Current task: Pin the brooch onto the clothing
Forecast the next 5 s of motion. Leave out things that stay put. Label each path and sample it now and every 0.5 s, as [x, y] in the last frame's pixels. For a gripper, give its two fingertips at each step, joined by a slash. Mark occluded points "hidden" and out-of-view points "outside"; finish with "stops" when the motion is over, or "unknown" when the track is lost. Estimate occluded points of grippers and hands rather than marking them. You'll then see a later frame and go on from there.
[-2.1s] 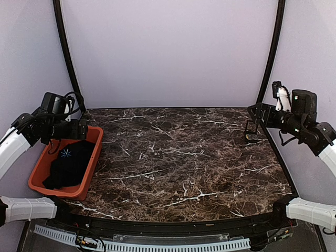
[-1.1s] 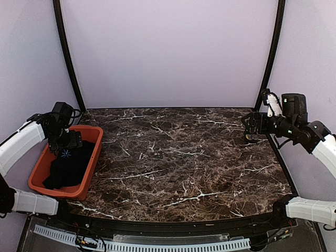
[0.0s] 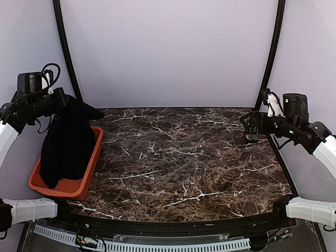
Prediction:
black T-shirt with blue star: [68, 143] [117, 117] [140, 163] [142, 167] [142, 167] [142, 167] [142, 167] [141, 167] [141, 159] [144, 164] [144, 170]
robot's left gripper: [68, 98]/[69, 98] [131, 75]/[131, 75] [171, 128]/[185, 138] [105, 109]/[126, 111] [85, 129]/[106, 131] [90, 138]/[103, 137] [92, 138]/[101, 138] [97, 136]/[98, 136] [133, 97]/[133, 98] [127, 122]/[127, 123] [82, 142]/[84, 143]
robot's right gripper: [241, 119]/[258, 119] [242, 118]/[259, 118] [240, 117]/[258, 117] [214, 132]/[228, 129] [194, 144]/[209, 138] [188, 147]/[204, 139] [189, 147]/[205, 139] [189, 147]/[205, 139] [189, 139]/[204, 130] [194, 136]/[207, 122] [177, 161]/[185, 143]

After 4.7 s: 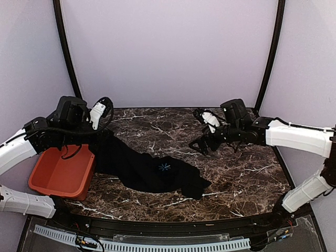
black T-shirt with blue star: [146, 169] [142, 170] [141, 171] [141, 171] [141, 171] [141, 171] [145, 162] [147, 165] [146, 168] [146, 169] [147, 163]
robot's left gripper: [112, 133]/[113, 133] [75, 145]/[85, 147] [96, 136]/[117, 141] [127, 144]/[144, 150] [130, 149]/[141, 154] [133, 154]/[134, 155] [143, 125]/[144, 125] [135, 133]/[135, 134] [130, 136]/[130, 136] [128, 135]/[128, 136] [121, 125]/[121, 126]
robot's right gripper: [190, 146]/[202, 132] [175, 162]/[182, 145] [172, 153]/[182, 136] [184, 149]/[195, 131] [184, 149]/[197, 131] [184, 150]/[196, 132] [176, 140]/[188, 122] [169, 148]/[172, 124] [152, 161]/[148, 138] [148, 174]/[141, 159] [152, 152]/[152, 151]

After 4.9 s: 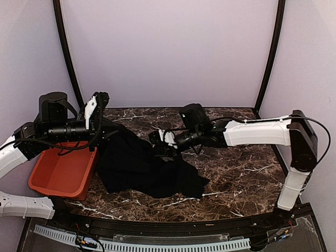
black T-shirt with blue star: [145, 166] [154, 145] [149, 155] [146, 167] [151, 185] [151, 185] [151, 185] [151, 185] [151, 185] [151, 183] [151, 180]
robot's left gripper: [122, 127]/[122, 128] [113, 105]/[114, 105] [103, 96]/[104, 97] [102, 141]/[105, 146] [110, 136]/[120, 148] [144, 160]/[154, 170] [119, 160]/[131, 167] [114, 161]/[127, 167] [114, 162]/[128, 169] [129, 168]/[144, 179] [155, 162]/[171, 177]
robot's right gripper: [150, 155]/[150, 155] [172, 97]/[172, 97] [167, 101]/[167, 101] [159, 164]/[158, 163] [172, 186]/[166, 157] [188, 157]/[190, 134] [169, 169]/[162, 154] [168, 188]/[161, 178] [166, 184]/[165, 182] [173, 154]/[173, 154] [185, 145]/[185, 145]

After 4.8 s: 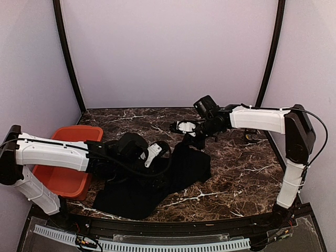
black T-shirt with blue star: [151, 180] [151, 180] [151, 179] [157, 171] [171, 149] [185, 127] [190, 140] [179, 143] [179, 141] [178, 140] [179, 130]
robot's left gripper: [152, 166]/[167, 181] [159, 165]/[174, 179] [164, 174]/[174, 185] [166, 176]/[166, 176] [163, 150]/[163, 151] [156, 99]/[156, 99] [152, 89]/[153, 90] [147, 81]/[148, 82] [147, 80]/[147, 81] [146, 79]/[146, 80] [136, 67]/[136, 67]
robot's right gripper: [182, 145]/[182, 145] [186, 143]/[186, 143] [187, 140]/[187, 140] [188, 139]/[188, 139] [197, 119]/[197, 119] [226, 72]/[226, 72] [220, 73]/[220, 73] [209, 69]/[209, 69] [208, 65]/[208, 65] [208, 64]/[208, 64] [222, 57]/[222, 57]

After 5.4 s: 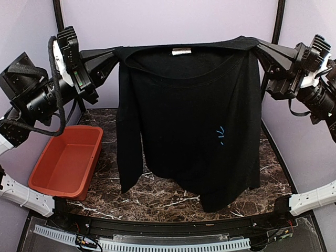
black T-shirt with blue star: [192, 118] [179, 112] [185, 113] [184, 122] [184, 163] [188, 164] [187, 159] [185, 163] stops
robot's left gripper: [123, 48]/[124, 48] [118, 37]/[119, 38] [101, 32]/[102, 33] [122, 14]/[123, 15] [141, 102]/[141, 102] [147, 104]/[148, 106] [133, 93]/[144, 104] [121, 98]/[138, 104] [118, 119]/[134, 117] [132, 130]/[147, 124] [147, 134]/[162, 133]
robot's right gripper: [251, 40]/[251, 40] [238, 31]/[238, 31] [276, 36]/[276, 36] [231, 1]/[231, 1] [206, 96]/[206, 96] [203, 93]/[203, 93] [204, 101]/[218, 90] [209, 102]/[226, 92] [186, 146]/[198, 130] [186, 148]/[199, 134] [187, 154]/[200, 141]

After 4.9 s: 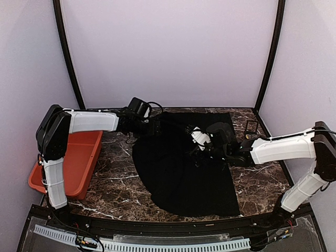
robot's left gripper: [146, 133]/[161, 132] [148, 144]/[163, 144] [151, 150]/[165, 151] [155, 152]/[160, 152] [157, 152]/[157, 152] [146, 149]/[158, 149] [138, 158]/[152, 159] [141, 160]/[153, 161] [144, 161]/[151, 161] [148, 161]/[149, 161] [144, 142]/[144, 142]
robot's right gripper: [187, 154]/[199, 140] [189, 155]/[202, 142] [190, 158]/[203, 145] [190, 159]/[203, 146] [191, 166]/[203, 153] [192, 168]/[204, 156] [192, 168]/[204, 156] [192, 168]/[204, 156] [192, 168]/[204, 156] [192, 171]/[204, 159] [191, 171]/[203, 160]

